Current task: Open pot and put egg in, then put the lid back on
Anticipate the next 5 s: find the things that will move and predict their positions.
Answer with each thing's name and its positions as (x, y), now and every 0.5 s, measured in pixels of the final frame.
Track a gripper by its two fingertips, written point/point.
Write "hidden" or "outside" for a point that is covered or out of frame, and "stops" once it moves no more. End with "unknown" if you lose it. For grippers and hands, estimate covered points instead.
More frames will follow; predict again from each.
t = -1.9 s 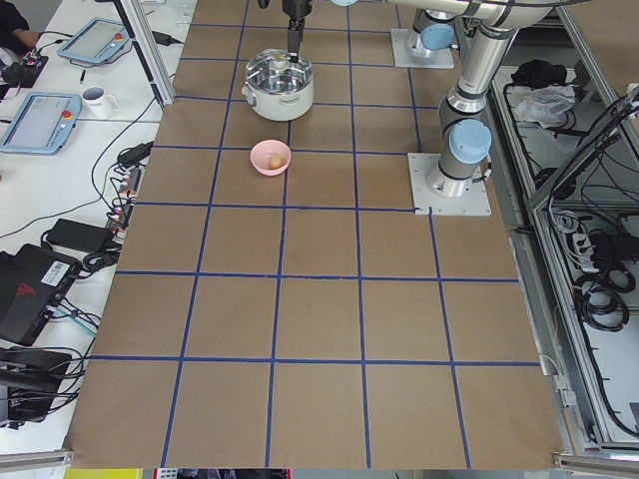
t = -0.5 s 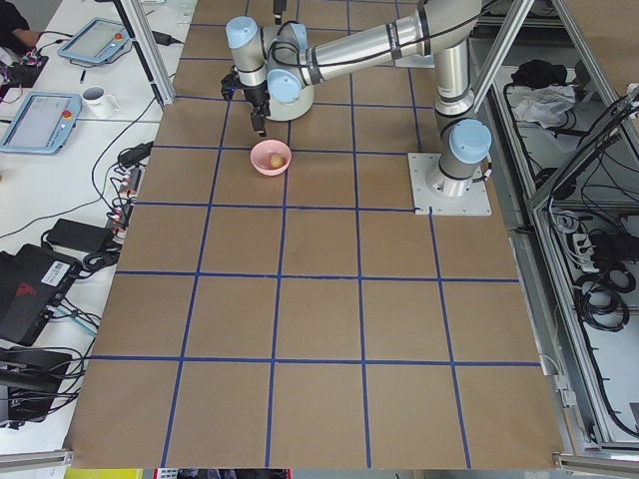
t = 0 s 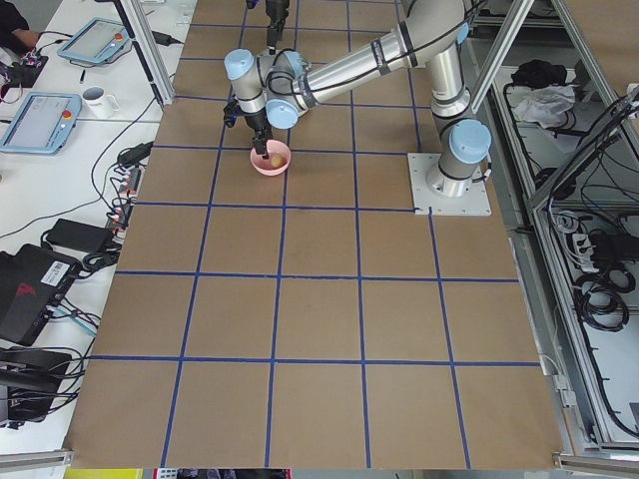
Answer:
brown egg: (276, 162) (276, 162) (276, 162) (276, 162) (276, 162) (276, 161) (276, 160) (276, 146) (279, 108) (281, 77) (281, 82)
right gripper: (265, 160)/(266, 153) (266, 164)/(267, 156) (268, 168)/(269, 160) (270, 169)/(271, 161) (271, 169)/(272, 161) (272, 168)/(273, 160) (272, 167)/(273, 160) (272, 154)/(273, 147) (276, 114)/(277, 107) (280, 82)/(281, 75) (280, 87)/(281, 80)

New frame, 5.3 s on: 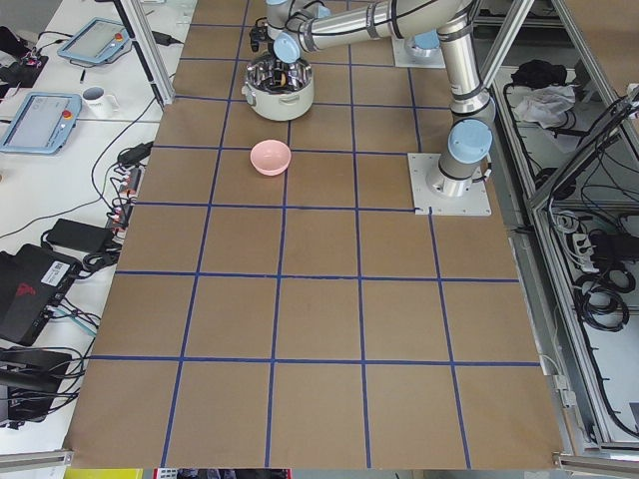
glass pot lid: hidden hidden hidden (286, 7) (284, 25) (281, 49) (280, 69) stops
right gripper: (280, 90)/(281, 83) (280, 91)/(281, 82) (289, 78)/(290, 70) (302, 61)/(302, 54) (304, 60)/(304, 53) (302, 65)/(302, 58) stops

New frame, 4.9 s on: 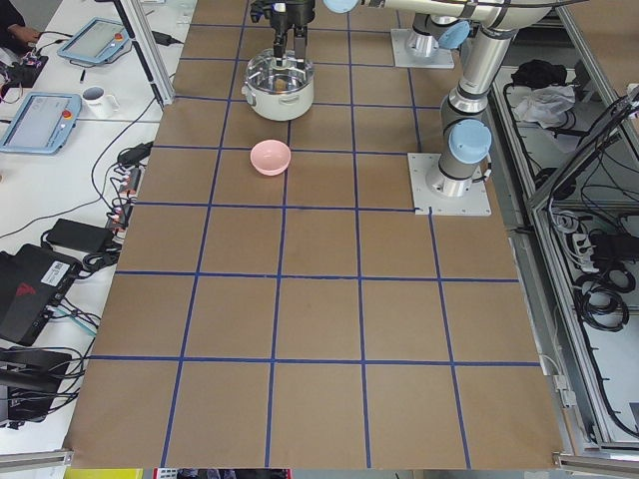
left gripper: (279, 61)/(281, 57) (279, 61)/(281, 57) (279, 60)/(281, 56) (279, 60)/(281, 56) (277, 59)/(279, 55) (276, 59)/(278, 55) (276, 59)/(278, 55) (276, 60)/(278, 54) (273, 50)/(275, 43) (271, 37)/(273, 32) (270, 30)/(272, 24)

